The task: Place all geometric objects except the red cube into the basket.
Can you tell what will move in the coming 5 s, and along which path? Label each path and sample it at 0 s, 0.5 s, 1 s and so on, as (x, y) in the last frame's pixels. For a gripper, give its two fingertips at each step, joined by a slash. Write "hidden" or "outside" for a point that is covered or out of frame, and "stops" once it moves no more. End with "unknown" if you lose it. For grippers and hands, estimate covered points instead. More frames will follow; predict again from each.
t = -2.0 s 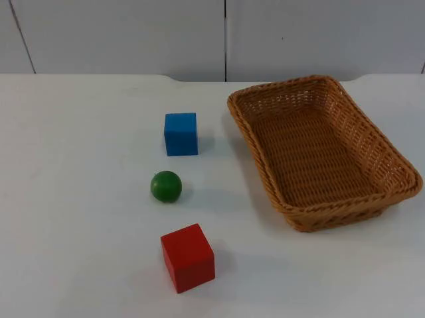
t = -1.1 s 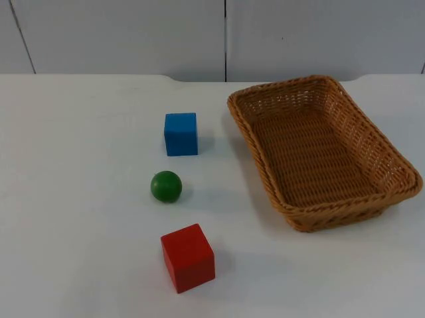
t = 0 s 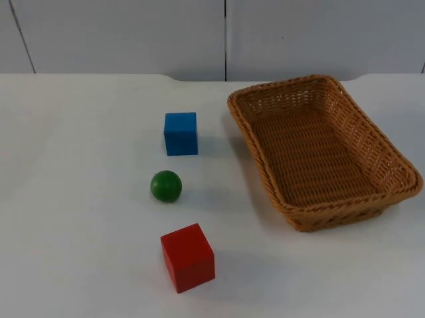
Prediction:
green ball: (166, 186) (166, 186) (166, 186) (166, 186) (166, 186) (166, 186) (166, 186) (166, 168) (182, 80) (222, 10) hidden
robot's left gripper: outside (105, 2)/(163, 28) (127, 128)/(175, 151) (135, 156)/(183, 177) (144, 156)/(191, 176) (145, 170)/(191, 189) (156, 182)/(179, 191) (154, 177)/(178, 187) (166, 60)/(192, 68) (237, 14)/(265, 22) (288, 75)/(315, 84)

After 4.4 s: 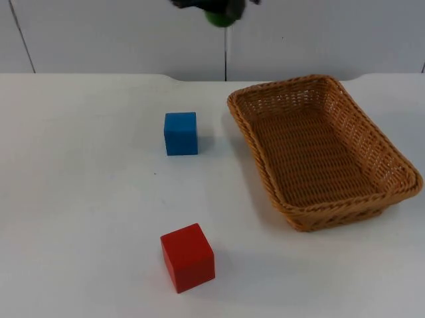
green ball: (222, 10) hidden hidden hidden hidden hidden (333, 135) stops
robot's left gripper: (222, 10)/(250, 17) (281, 63)/(309, 73) (298, 105)/(323, 113) (301, 120)/(325, 128) (297, 143)/(341, 157) (304, 114)/(356, 133) outside outside outside outside outside
robot's right gripper: outside outside outside outside outside outside outside outside outside (159, 68)/(195, 40) (152, 114)/(189, 91)

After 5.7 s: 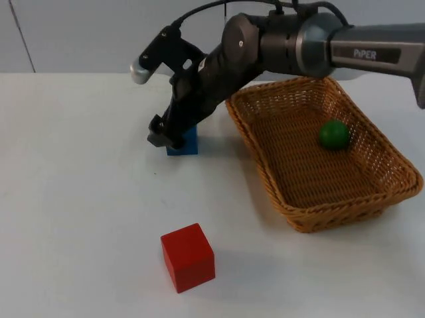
blue cube: (181, 134) (181, 134) (178, 135) (175, 90) (200, 40) (240, 34) hidden hidden (291, 129) (305, 146) (321, 168)
robot's right gripper: (156, 135)/(182, 100) (158, 150)/(182, 118) (167, 142)/(181, 123) (166, 127)/(183, 111) (183, 14)/(208, 3) (228, 6)/outside outside outside (276, 98)/(305, 89) (298, 137)/(323, 124) (306, 159)/(331, 145)

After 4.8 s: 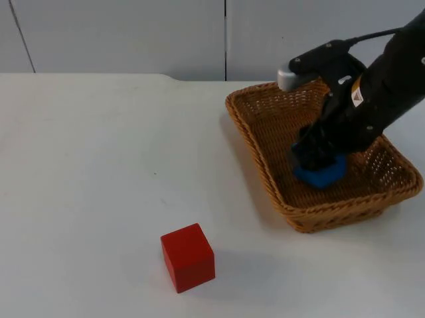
blue cube: (319, 162) (323, 174) stops
robot's right gripper: (305, 161)/(330, 147) (297, 151)/(343, 127) outside outside outside outside outside outside outside outside outside

